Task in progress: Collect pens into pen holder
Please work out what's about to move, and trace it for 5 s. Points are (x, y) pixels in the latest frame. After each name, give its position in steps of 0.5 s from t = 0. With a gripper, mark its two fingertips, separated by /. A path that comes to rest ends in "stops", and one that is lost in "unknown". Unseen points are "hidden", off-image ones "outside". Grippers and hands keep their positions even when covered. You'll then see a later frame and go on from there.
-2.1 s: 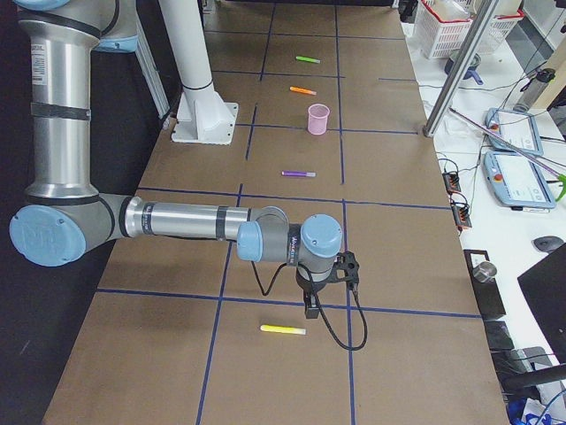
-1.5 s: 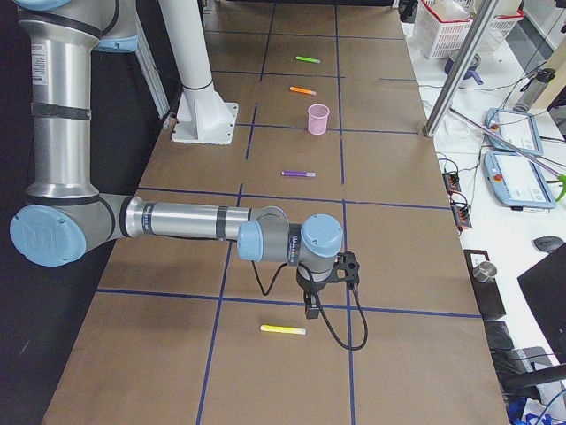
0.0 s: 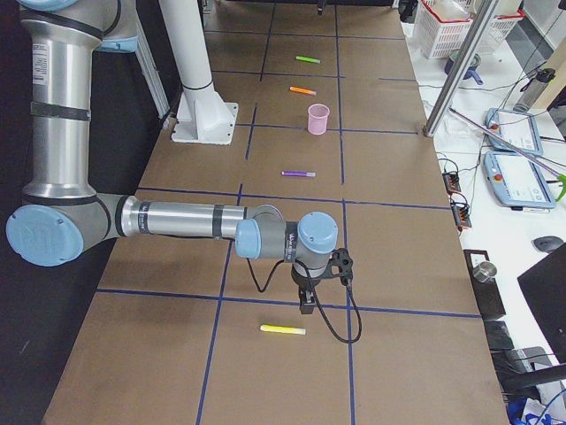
robot's left gripper: (322, 8)/(319, 15) (325, 23)/(320, 31) (322, 33)/(317, 40) (323, 39)/(317, 47) (323, 42)/(317, 50) (320, 46)/(314, 53) (320, 52)/(314, 59) (317, 58)/(311, 66) (316, 59)/(311, 67) stops
robot's right gripper: (301, 277)/(304, 308) (296, 278)/(299, 307) (299, 295)/(302, 324) (295, 306)/(298, 335) (289, 317)/(291, 346) stops

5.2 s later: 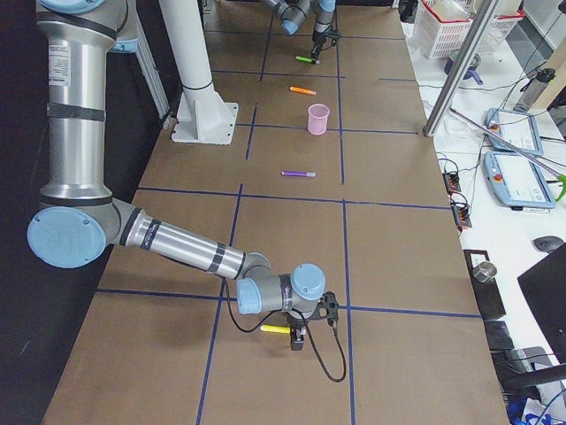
green pen: (308, 59) (312, 55) (317, 50) (322, 49) (329, 58) (334, 68) (334, 87) (329, 97) (324, 107) (319, 116) (318, 116)
robot's left gripper: (314, 63)/(312, 66) (313, 64)/(312, 65) (319, 57)/(318, 58) (331, 50)/(330, 52) (340, 59)/(338, 60) (343, 70)/(342, 71) (342, 86)/(341, 87) (336, 101)/(334, 102) (332, 108)/(330, 109) (332, 107)/(326, 110) (336, 101)/(327, 105)

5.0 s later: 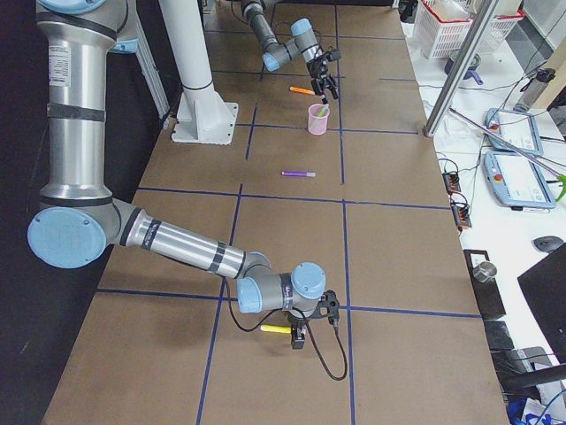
yellow pen: (283, 329) (283, 329) (283, 329) (285, 327) (298, 311) (319, 284) (335, 248) (350, 210) (358, 169) (352, 139) (341, 113)
robot's left gripper: (336, 101)/(327, 106) (345, 90)/(339, 95) (347, 77)/(343, 82) (345, 73)/(342, 78) (341, 70)/(339, 76) (336, 64)/(330, 71) (326, 68)/(318, 77) (316, 80)/(308, 90) (316, 87)/(309, 97) stops
robot's right gripper: (292, 313)/(294, 342) (291, 316)/(293, 342) (291, 320)/(292, 339) (291, 327)/(292, 332) (307, 310)/(307, 315) (327, 280)/(328, 285) (348, 245)/(350, 250) (358, 205)/(359, 209) (366, 166)/(368, 170) (358, 122)/(360, 126) (346, 101)/(347, 105)

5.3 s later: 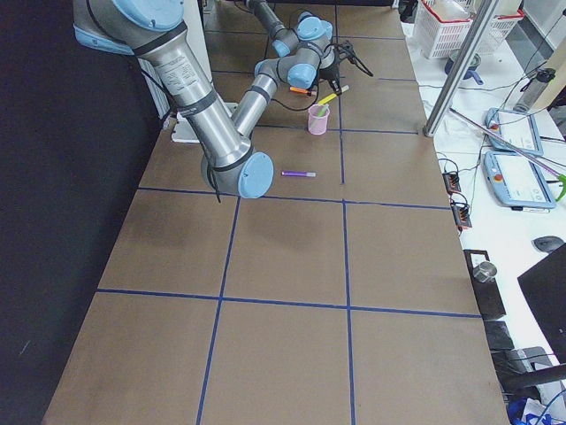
yellow pen: (333, 96) (334, 98) (335, 100) (336, 102) (332, 108) (329, 109) (324, 113) (318, 118) (318, 118) (318, 118) hidden
robot's right gripper: (338, 92)/(340, 95) (336, 86)/(337, 89) (346, 85)/(347, 88) (342, 96)/(343, 99) (338, 104)/(339, 106) (335, 104)/(336, 106) (331, 96)/(336, 107) (325, 91)/(331, 106) (321, 103)/(325, 117) (321, 116)/(325, 131) (318, 128)/(319, 144)

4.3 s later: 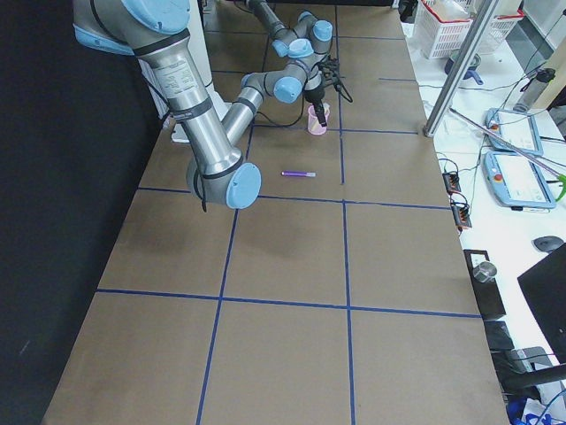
orange pen: hidden hidden hidden (321, 71) (328, 65) (331, 63) (335, 63) (340, 64) (341, 76) (340, 89) hidden
robot's left gripper: (312, 93)/(310, 95) (312, 92)/(311, 94) (321, 83)/(319, 84) (330, 74)/(329, 75) (339, 66)/(338, 68) (342, 64)/(341, 65) (345, 62)/(344, 64) (351, 61)/(351, 63) (353, 75)/(352, 76) (349, 87)/(348, 88) (340, 99)/(339, 100)
robot's right gripper: (321, 111)/(325, 126) (320, 123)/(323, 139) (317, 134)/(317, 150) (319, 148)/(319, 163) (320, 159)/(319, 174) (316, 163)/(314, 178) (310, 165)/(308, 181) stops

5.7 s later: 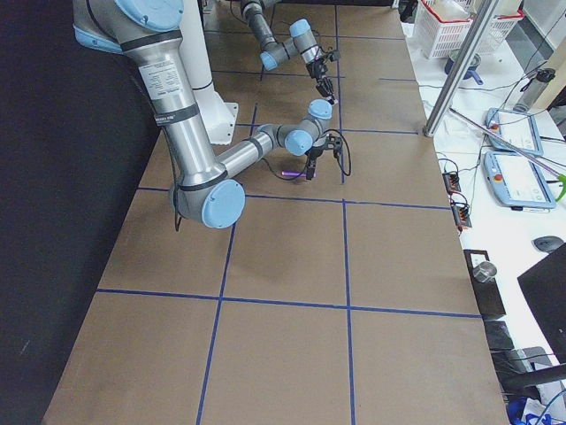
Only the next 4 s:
purple pen: (298, 174) (298, 174) (298, 173) (299, 172) (299, 171) (304, 166) (311, 161) (320, 155) (340, 135)
robot's left gripper: (333, 106)/(332, 107) (334, 104)/(330, 107) (337, 98)/(332, 102) (347, 81)/(343, 86) (359, 54)/(358, 57) (362, 28)/(362, 31) (361, 13)/(357, 19) (358, 1)/(352, 6) (340, 1)/(334, 6)
robot's right gripper: (310, 163)/(309, 179) (310, 162)/(309, 179) (310, 164)/(308, 179) (309, 169)/(308, 177) (309, 171)/(308, 174) (313, 167)/(313, 171) (320, 161)/(320, 164) (329, 155)/(329, 158) (350, 131)/(351, 134)

